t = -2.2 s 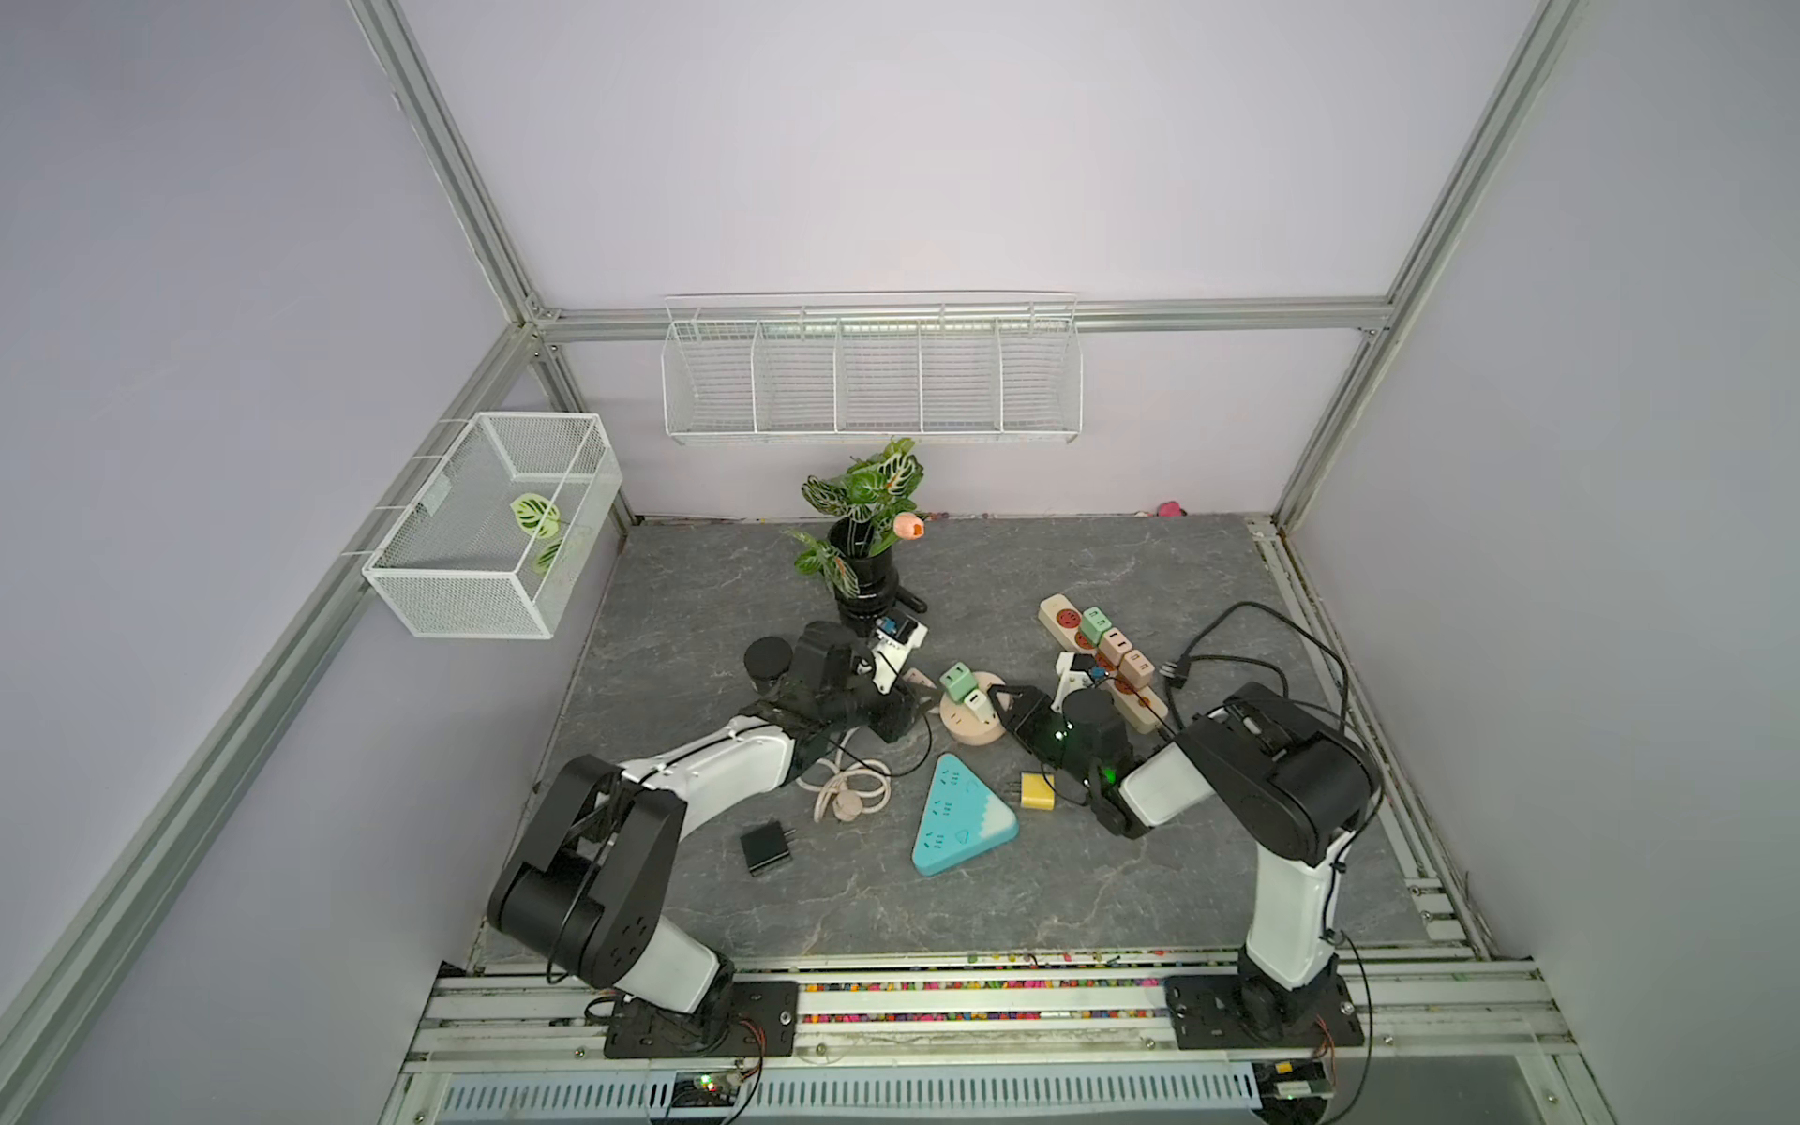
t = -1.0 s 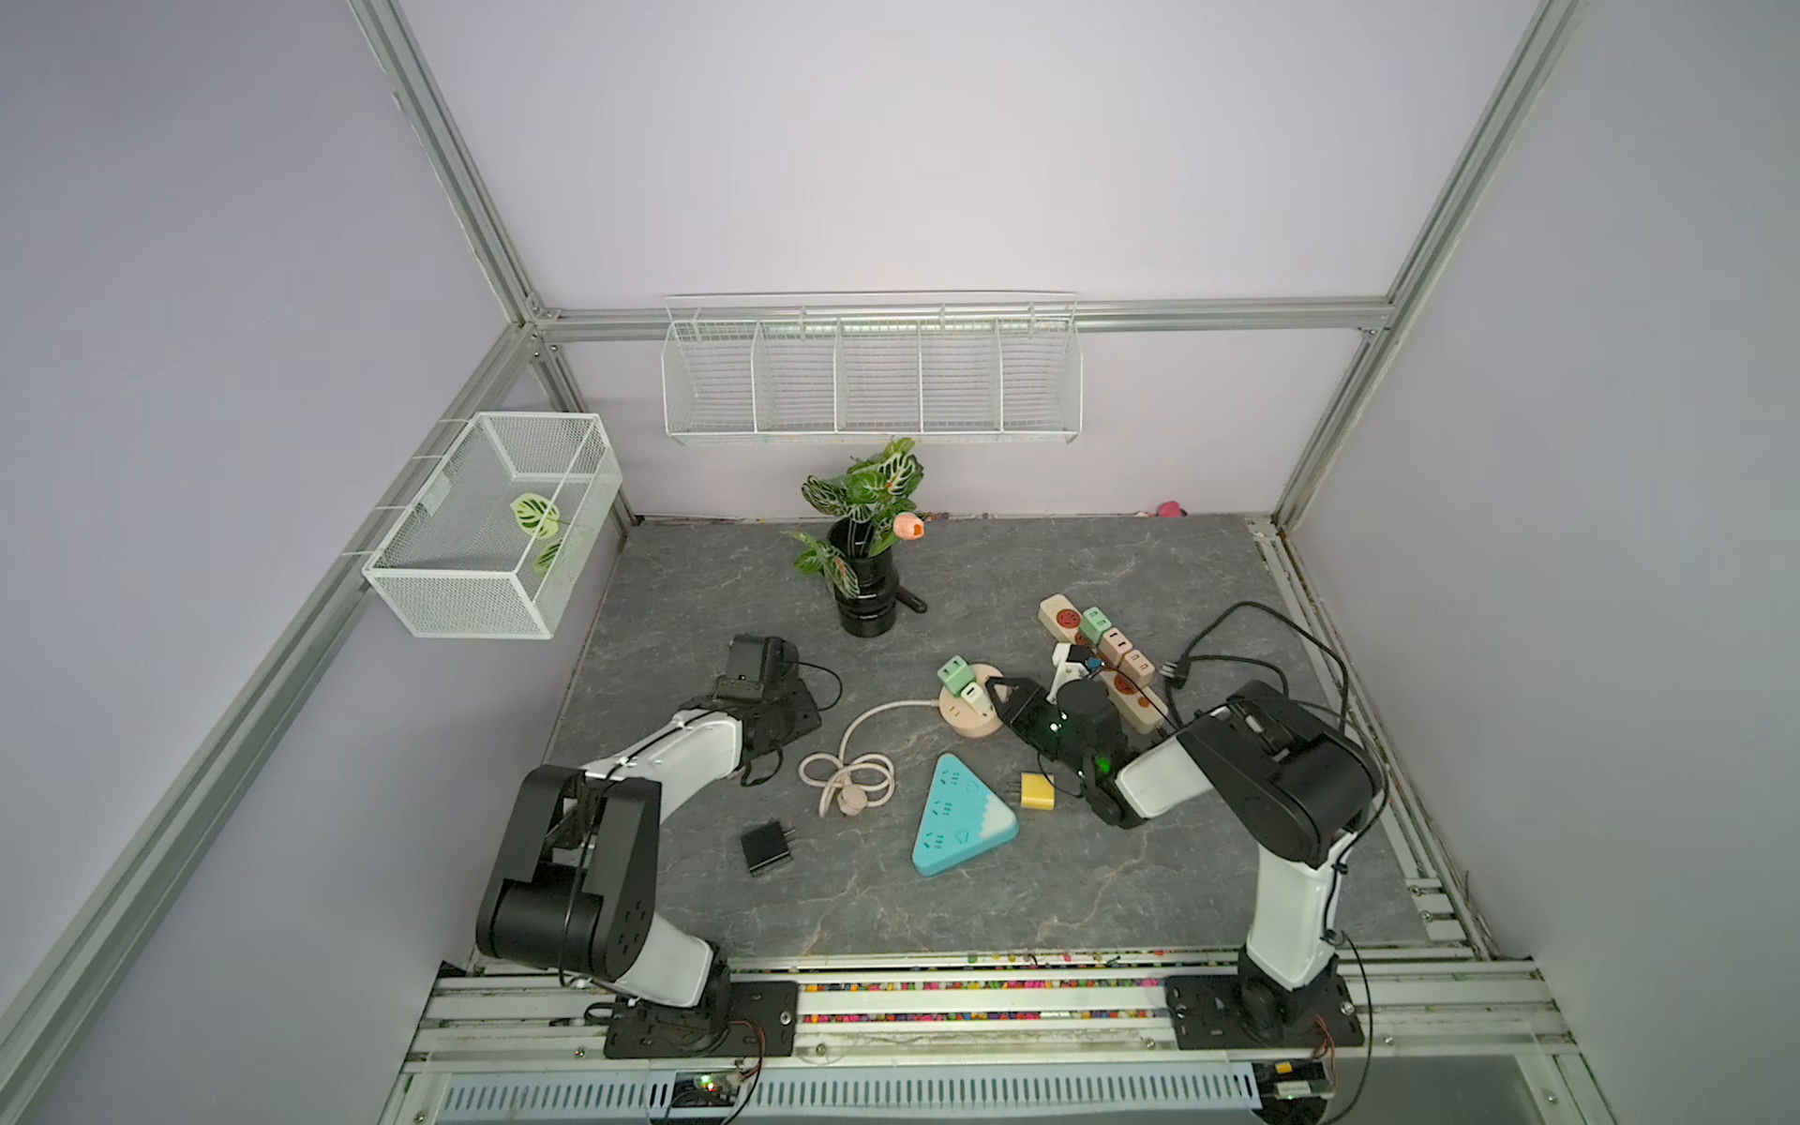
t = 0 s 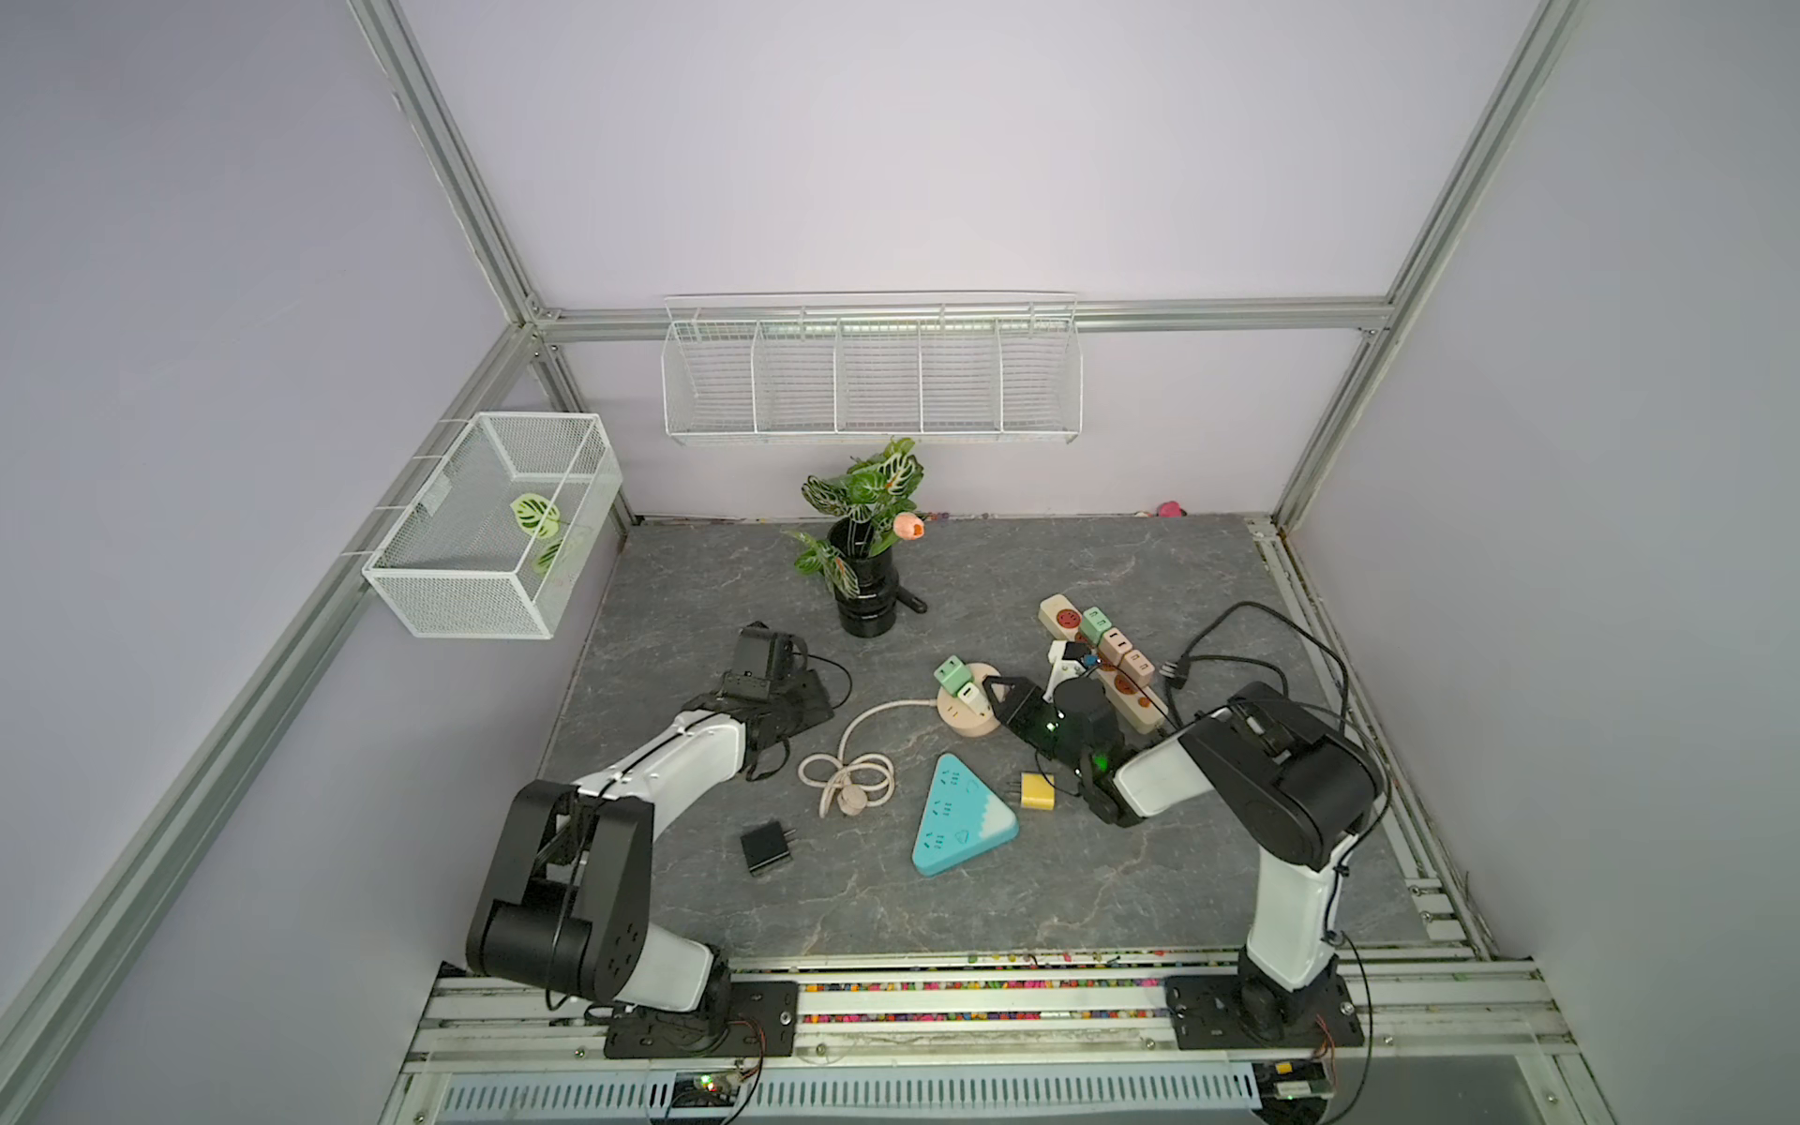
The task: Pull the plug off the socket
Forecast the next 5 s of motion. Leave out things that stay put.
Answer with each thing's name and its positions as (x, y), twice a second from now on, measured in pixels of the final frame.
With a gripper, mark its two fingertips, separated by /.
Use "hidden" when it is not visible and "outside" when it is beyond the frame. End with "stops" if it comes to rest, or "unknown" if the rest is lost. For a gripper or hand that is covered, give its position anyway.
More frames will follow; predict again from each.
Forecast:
green plug adapter: (951, 675) (948, 678) (945, 678) (947, 675) (948, 672) (948, 672) (937, 683) (927, 676) (923, 651) (895, 661) (885, 673)
robot's left gripper: (795, 711)/(827, 695) (878, 673)/(894, 675) (917, 681)/(938, 691) (937, 673)/(951, 681) (942, 671)/(956, 680) (949, 674)/(956, 679) (933, 683)/(945, 690) (921, 679)/(934, 686) (916, 647)/(930, 656) (883, 666)/(897, 667) (886, 664)/(899, 661)

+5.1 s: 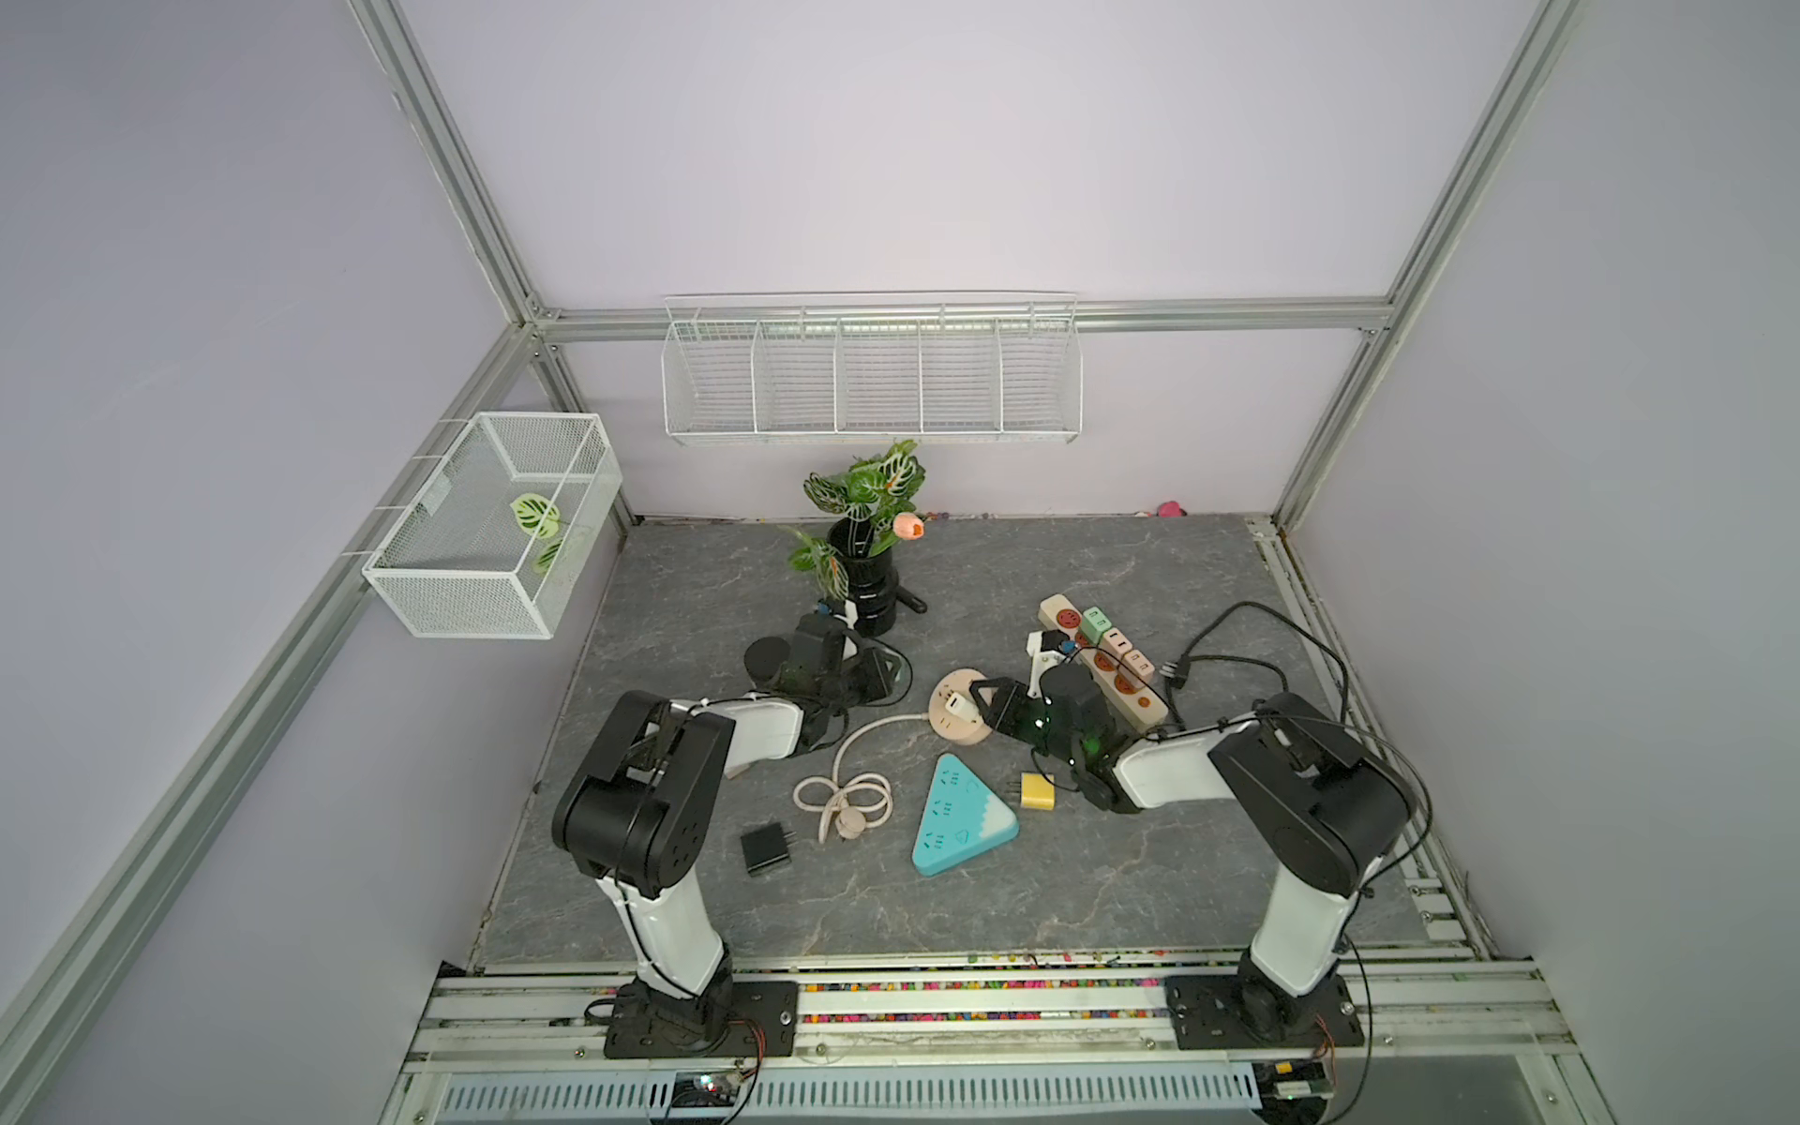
white plug adapter: (959, 703) (956, 703) (956, 703) (956, 703) (956, 703) (953, 705) (940, 704) (932, 669) (900, 652) hidden hidden
robot's left gripper: (882, 667)/(898, 663) (844, 659)/(872, 649) (902, 669)/(932, 676) (938, 701)/(962, 712) (954, 703)/(967, 709) (948, 705)/(961, 711) (935, 691)/(949, 696) (928, 671)/(943, 677) (828, 639)/(846, 635) (694, 681)/(704, 666) (691, 706)/(709, 676)
robot's right gripper: (974, 687)/(989, 693) (973, 688)/(988, 694) (971, 687)/(986, 693) (970, 686)/(984, 692) (970, 685)/(984, 691) (966, 688)/(980, 693) (965, 696)/(979, 702) (966, 694)/(980, 700) (976, 688)/(1006, 700) (988, 677)/(1045, 681) (1042, 669)/(1108, 664)

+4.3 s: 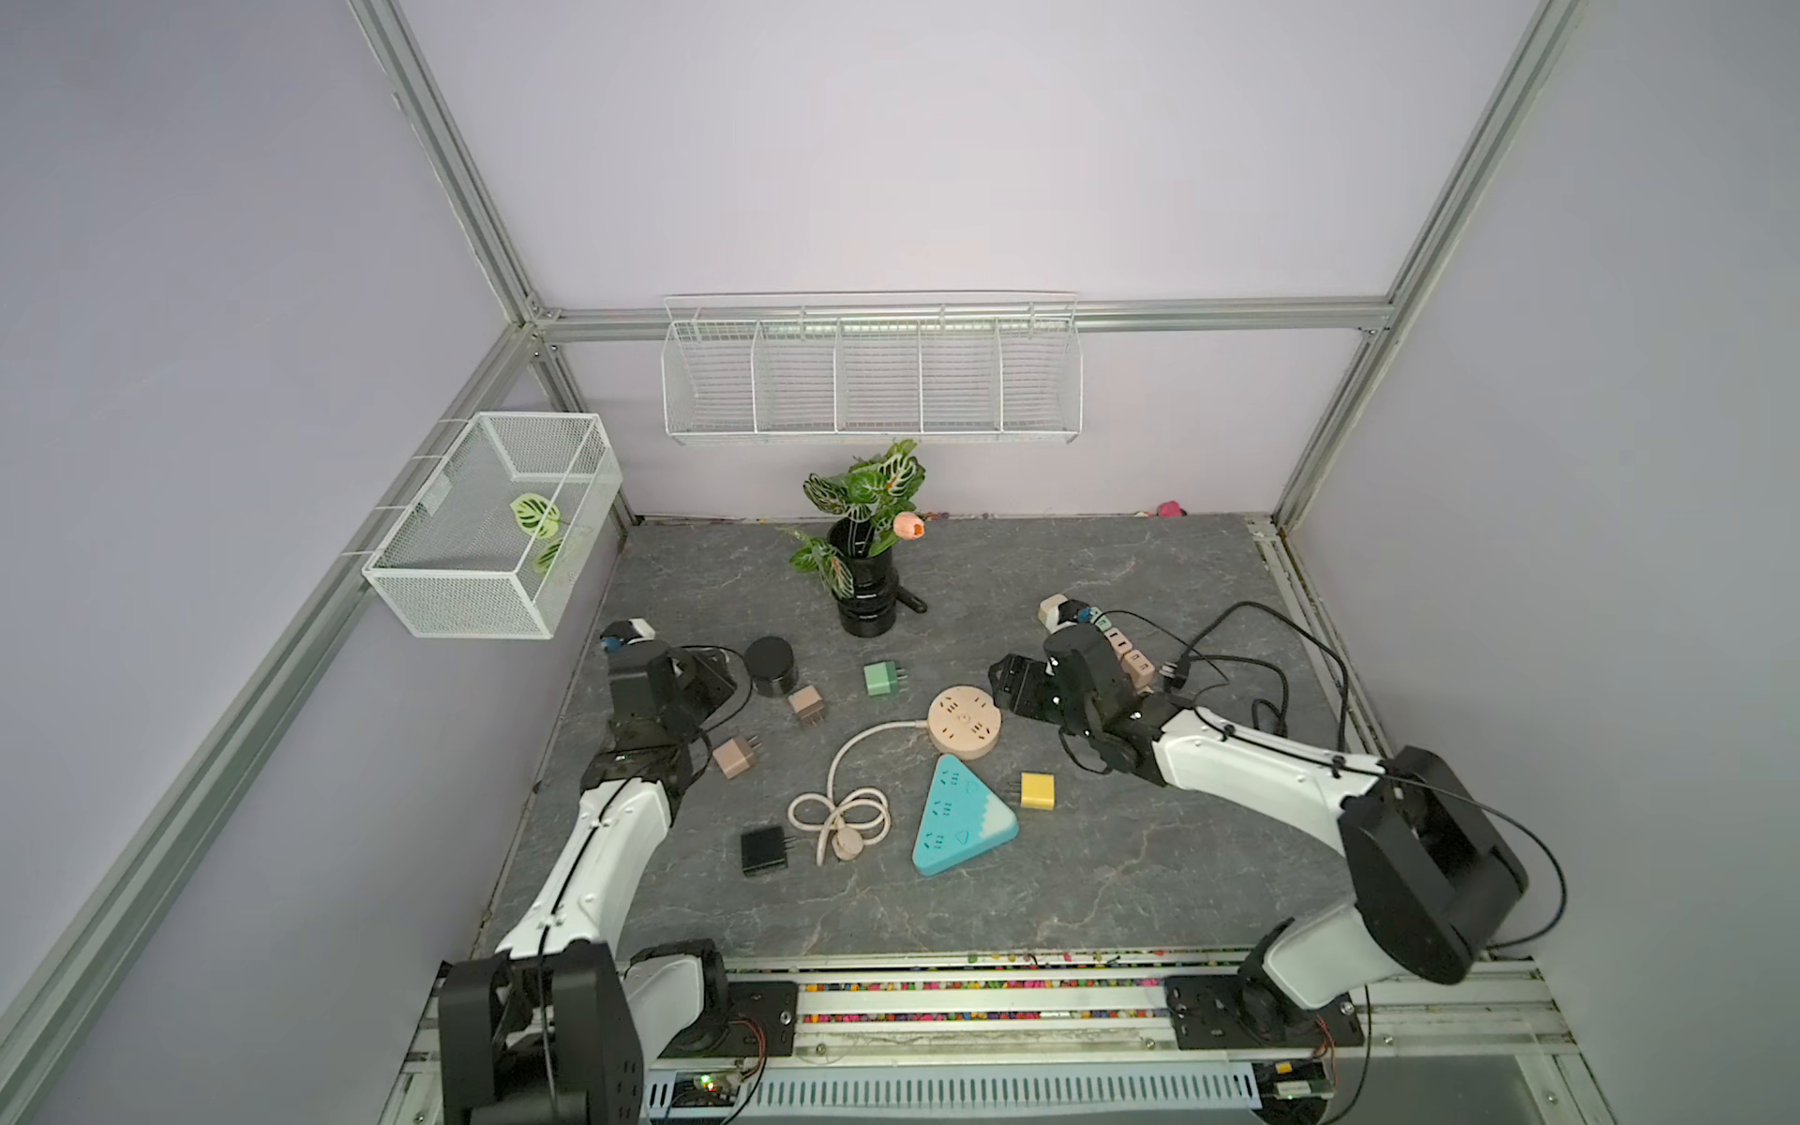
beige power strip with red sockets: (1102, 664) (1102, 664) (1102, 664) (1102, 664) (1102, 664) (1102, 670) (1100, 686) (1086, 692) stops
green plug adapter: hidden hidden (1097, 624) (1097, 624) (1097, 624) (1098, 630) (1100, 644) (1088, 650) stops
pink plug adapter: (1117, 647) hidden hidden hidden hidden hidden hidden (1102, 678) (1097, 683) hidden (1105, 695)
pink plug adapter: (1136, 669) hidden hidden hidden hidden hidden hidden hidden hidden (1114, 723) (1116, 725)
robot's left gripper: (708, 668)/(721, 655) (697, 693)/(706, 677) (677, 703)/(695, 672) (814, 678)/(837, 667) (877, 687)/(899, 684) (907, 675)/(935, 673) (983, 613)/(1009, 601) (1029, 629)/(1059, 617) (1049, 626)/(1060, 618) stops
robot's right gripper: (990, 671)/(1038, 683) (1020, 673)/(1082, 670) (1094, 660)/(1165, 657) (1138, 675)/(1189, 672) (1113, 668)/(1157, 659) (1114, 674)/(1134, 670) (1110, 697)/(1129, 692) (1099, 705)/(1118, 700) (1091, 709)/(1109, 705) (1081, 689)/(1125, 681) (1069, 662)/(1101, 657)

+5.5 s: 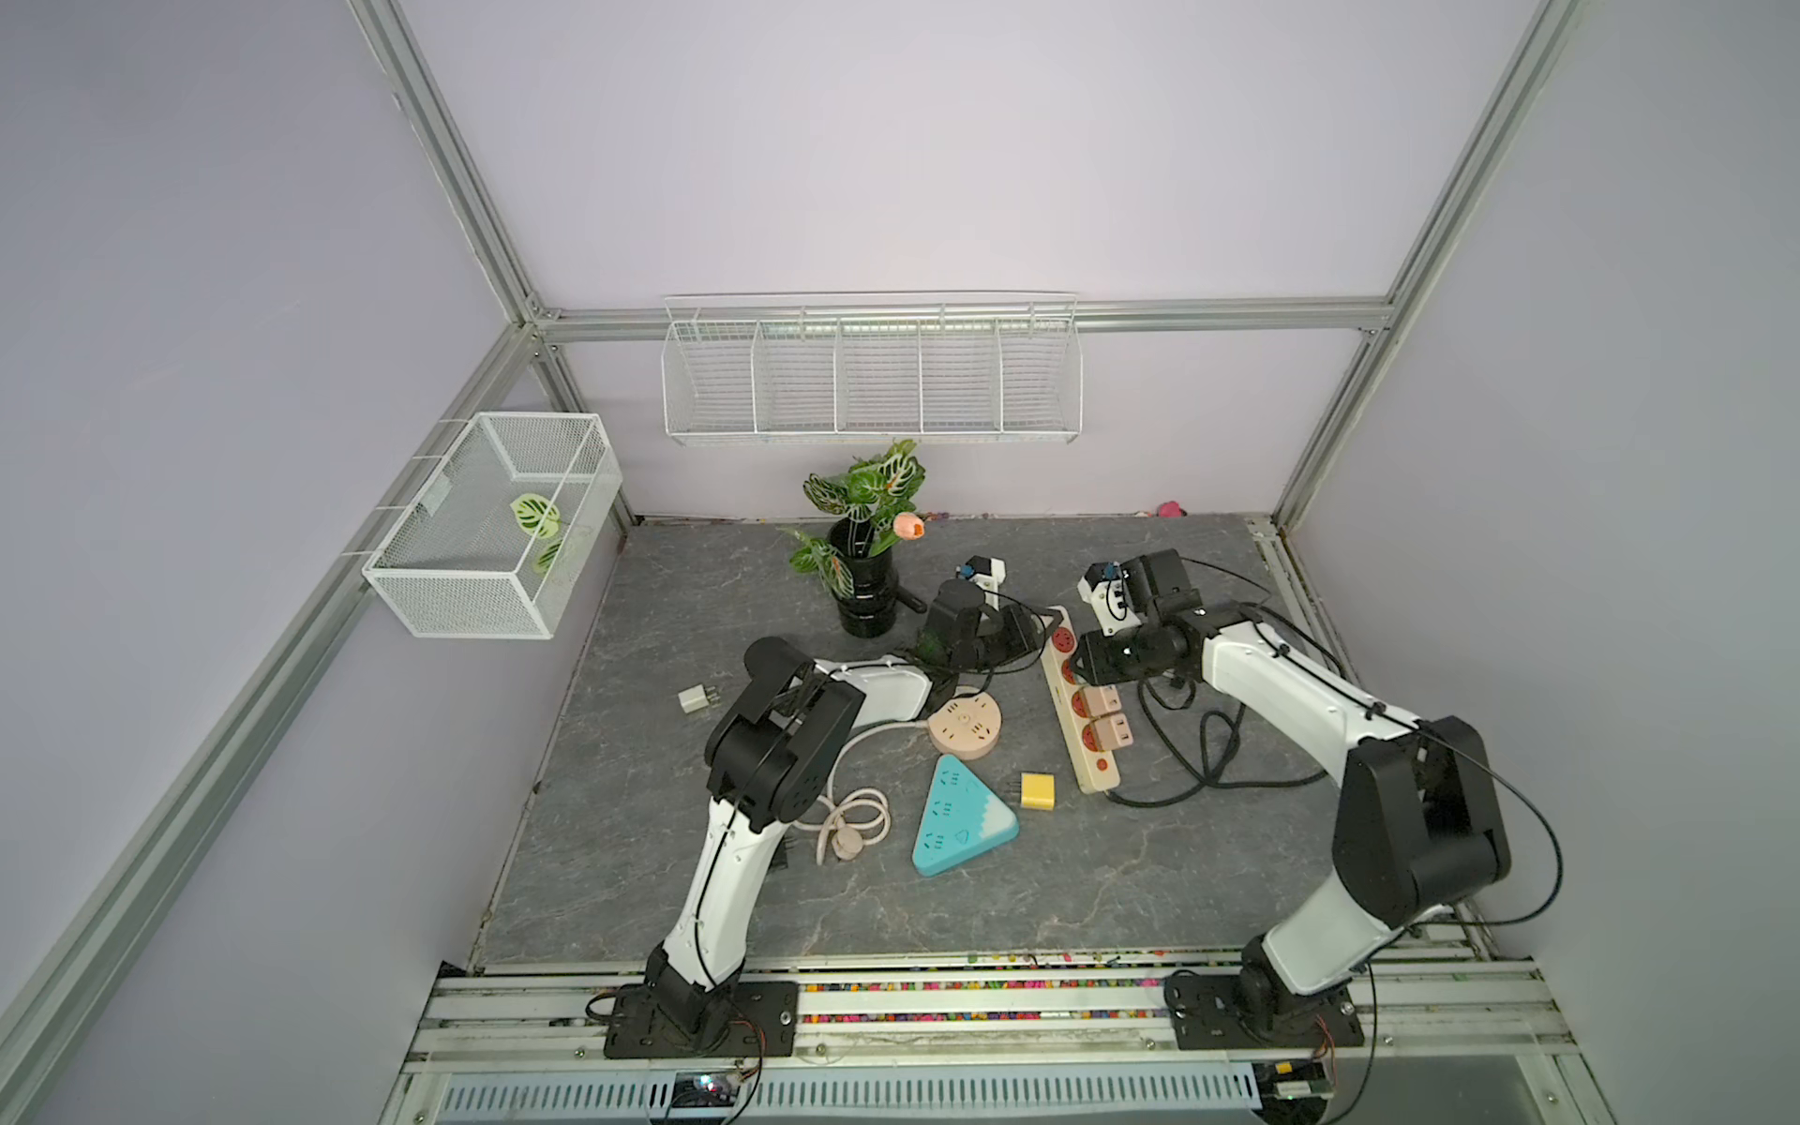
beige power strip with red sockets: (1080, 700) (1083, 706) (1086, 705) (1088, 703) (1069, 708) (1049, 712) (1029, 717) (1011, 729) (1019, 719) stops
pink plug adapter: (1105, 700) (1108, 709) (1112, 709) (1117, 709) (1097, 707) (1077, 705) (1057, 703) (1041, 727) (1047, 715) stops
pink plug adapter: (1117, 731) (1119, 742) (1122, 742) (1125, 742) (1105, 740) (1086, 737) (1066, 734) (1041, 760) (1047, 749) stops
yellow plug adapter: (1038, 793) (1038, 793) (1038, 793) (1038, 793) (1029, 792) (1021, 791) (1012, 790) (973, 779) stops
robot's left gripper: (1048, 626)/(1060, 620) (1053, 630)/(1065, 625) (1053, 633)/(1065, 628) (1059, 627)/(1071, 623) (1048, 632)/(1061, 627) (1055, 625)/(1068, 622) (1005, 642)/(1020, 635) (1010, 661)/(1025, 655) (1016, 640)/(1029, 633) stops
robot's right gripper: (1073, 664)/(1090, 661) (1082, 672)/(1100, 669) (1084, 675)/(1101, 671) (1089, 670)/(1106, 666) (1077, 674)/(1094, 669) (1086, 668)/(1102, 666) (1139, 625)/(1157, 624) (1110, 640)/(1126, 644) (1083, 646)/(1110, 656) (1104, 620)/(1147, 634) (1037, 690)/(1072, 694)

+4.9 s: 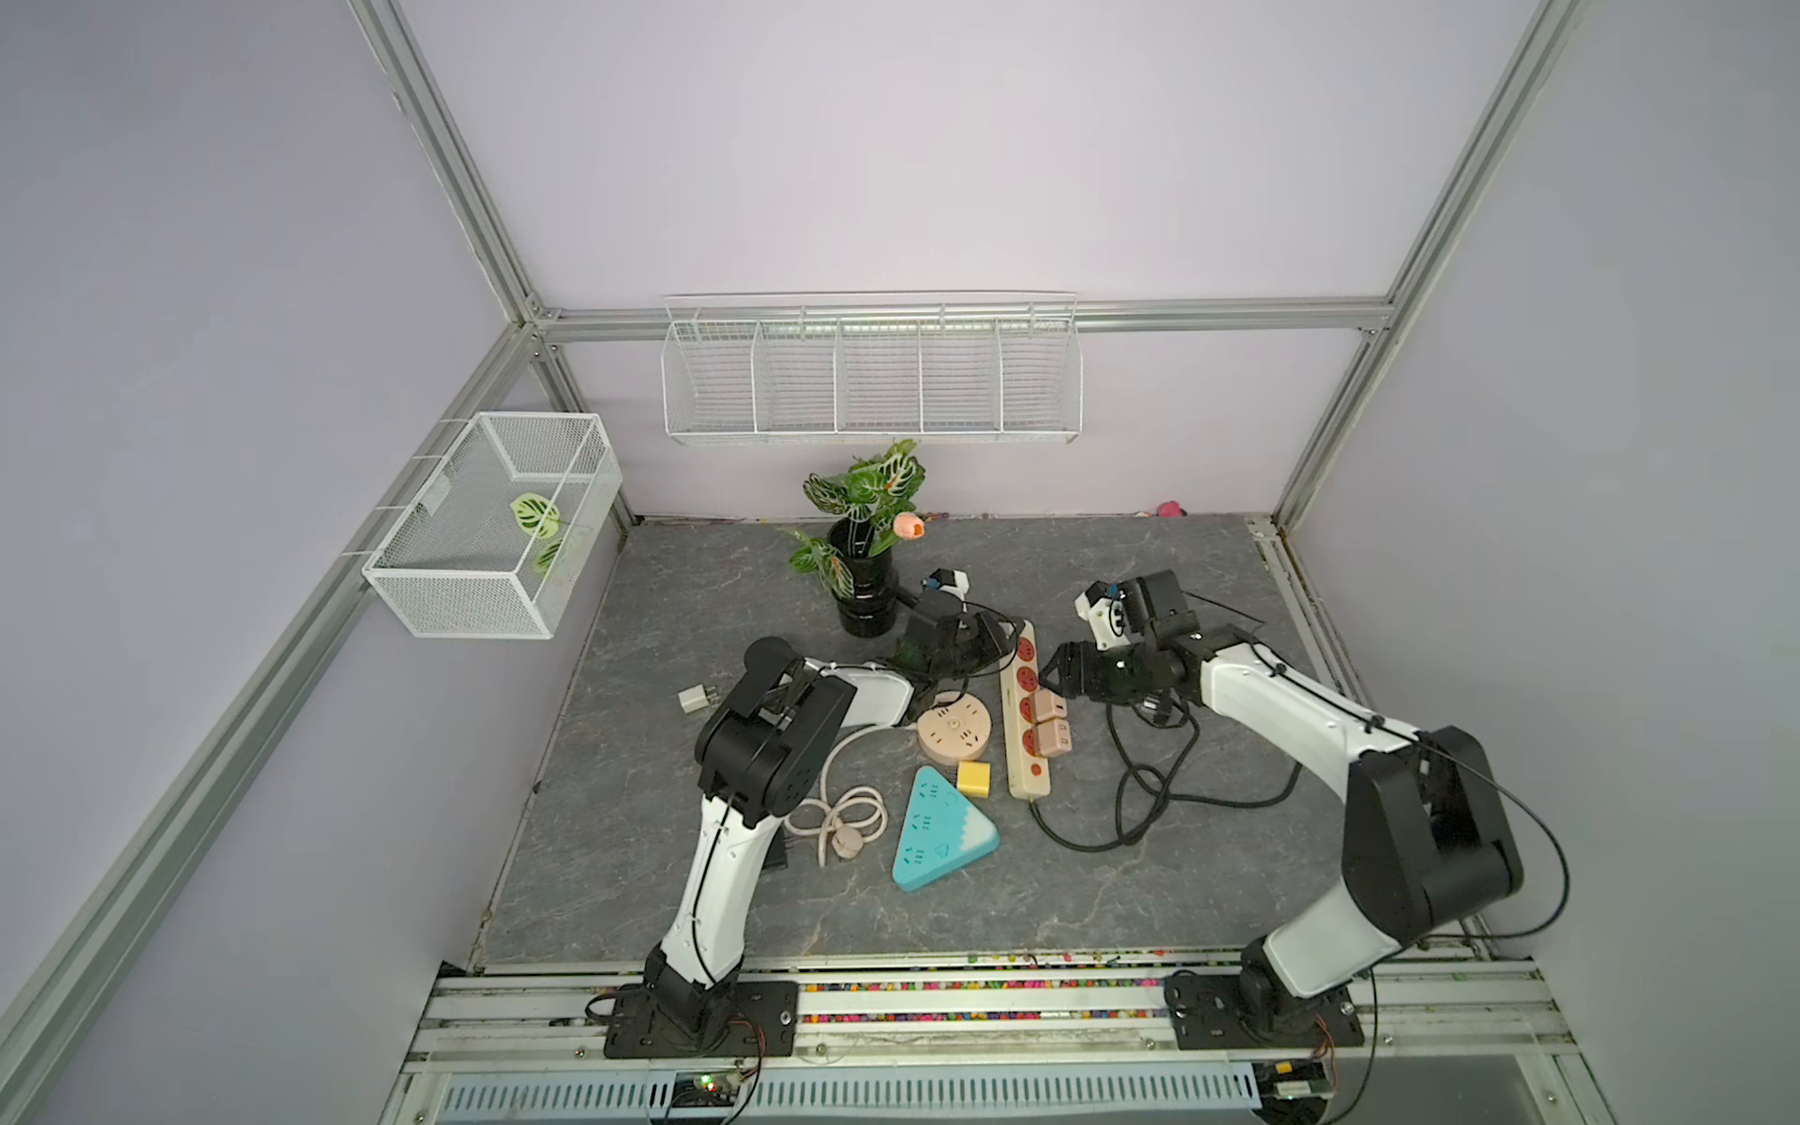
pink plug adapter: (1049, 703) (1052, 709) (1052, 703) (1060, 703) (1074, 697) (1107, 678) (1105, 670) (1079, 685) (1074, 699) (1074, 706) hidden
robot's left gripper: (1013, 632)/(1025, 624) (1016, 636)/(1029, 629) (1021, 663)/(1043, 651) (1029, 661)/(1043, 655) (1046, 647)/(1061, 642) (1045, 650)/(1061, 645) (1004, 667)/(1019, 660) (1012, 664)/(1026, 656) stops
robot's right gripper: (1040, 679)/(1078, 684) (1036, 700)/(1049, 701) (1034, 695)/(1049, 695) (1046, 694)/(1061, 694) (1066, 684)/(1083, 682) (1075, 682)/(1092, 681) (1094, 651)/(1109, 653) (1068, 669)/(1082, 674) (1071, 669)/(1104, 680) (1066, 671)/(1101, 676) (1028, 727)/(1059, 727)

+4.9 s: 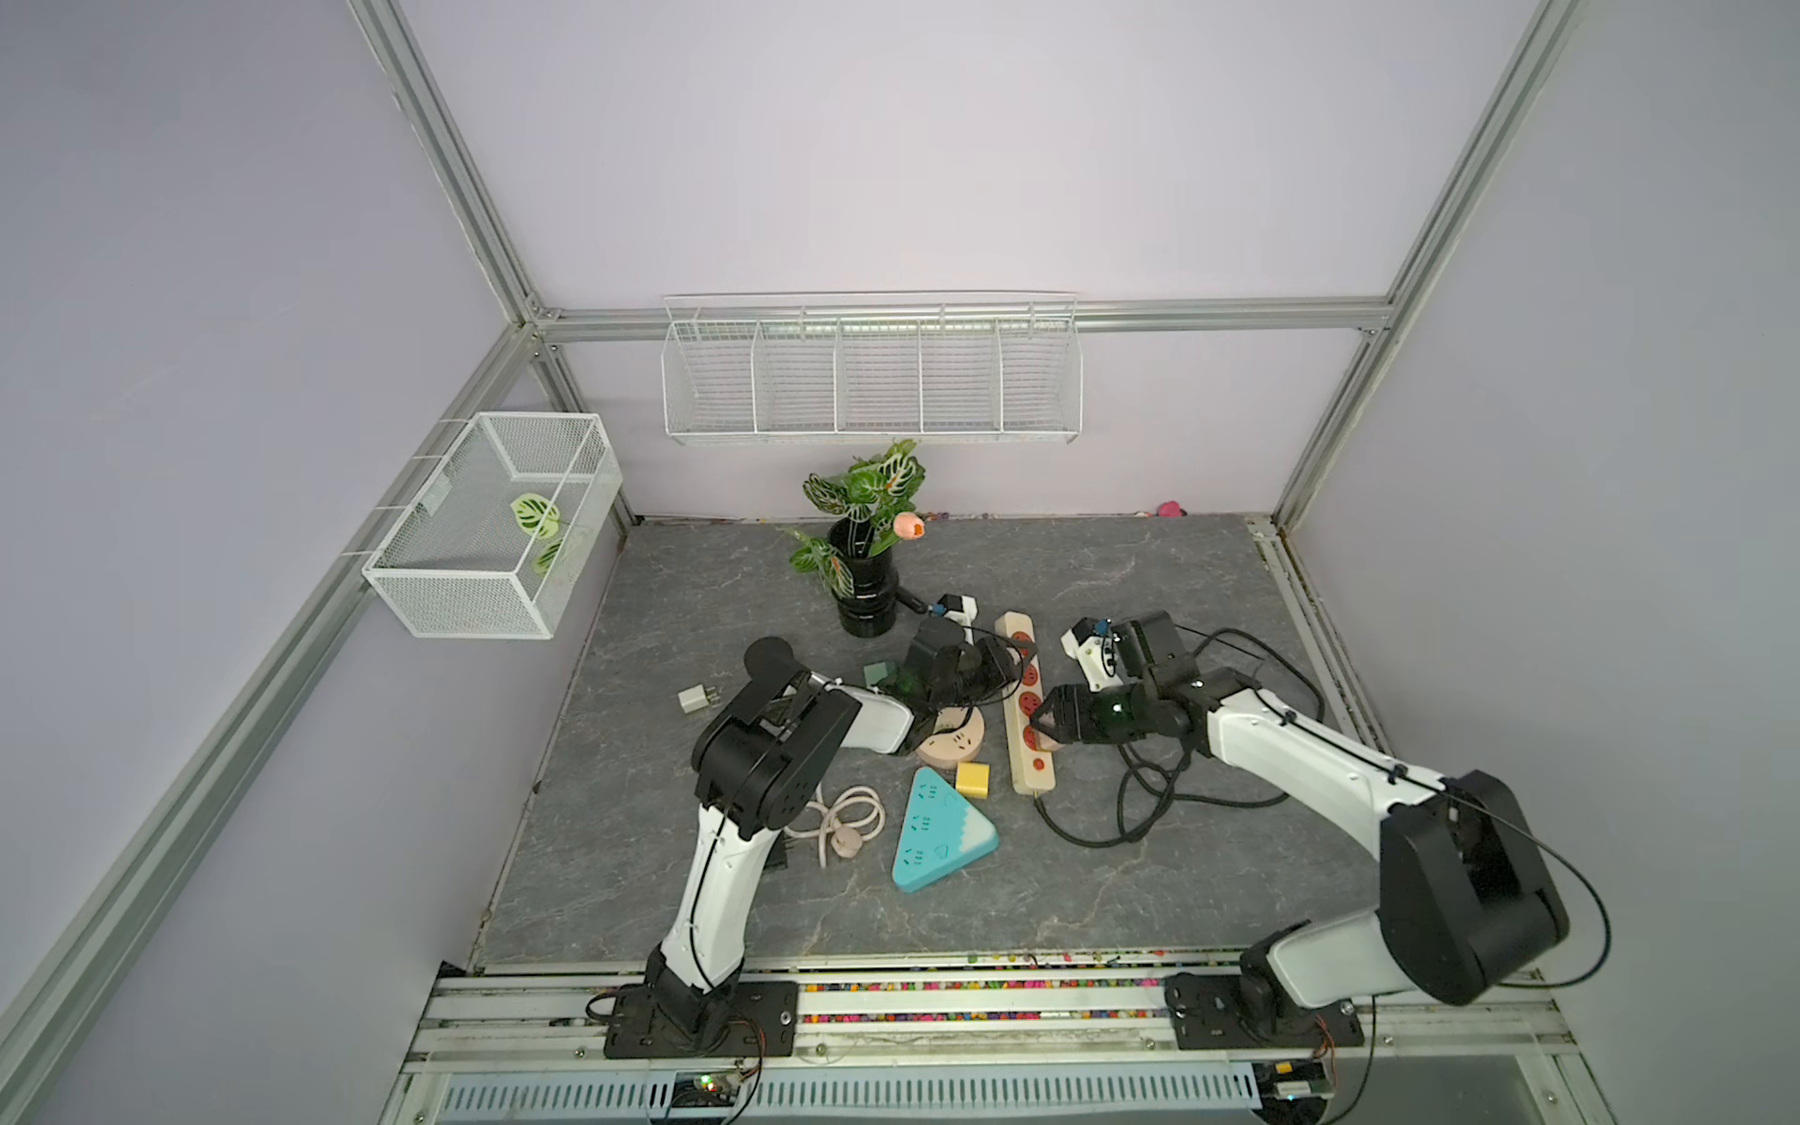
pink plug adapter: (1052, 728) hidden hidden hidden hidden (1107, 699) (1098, 690) (1094, 678) hidden hidden (1055, 636)
robot's left gripper: (1026, 659)/(1038, 651) (1026, 664)/(1039, 656) (1035, 661)/(1049, 653) (1037, 664)/(1052, 656) (1037, 671)/(1053, 665) (1009, 668)/(1025, 661) (1024, 675)/(1044, 666) (996, 647)/(1032, 637) (944, 617)/(990, 615) (878, 660)/(946, 661) (827, 675)/(901, 669)
robot's right gripper: (1031, 722)/(1063, 723) (1040, 741)/(1058, 740) (1058, 737)/(1075, 737) (1063, 740)/(1081, 740) (1075, 742)/(1095, 741) (1091, 712)/(1109, 714) (1083, 691)/(1101, 693) (1081, 664)/(1098, 667) (1042, 612)/(1058, 617) (1033, 615)/(1060, 626) (1070, 591)/(1113, 604)

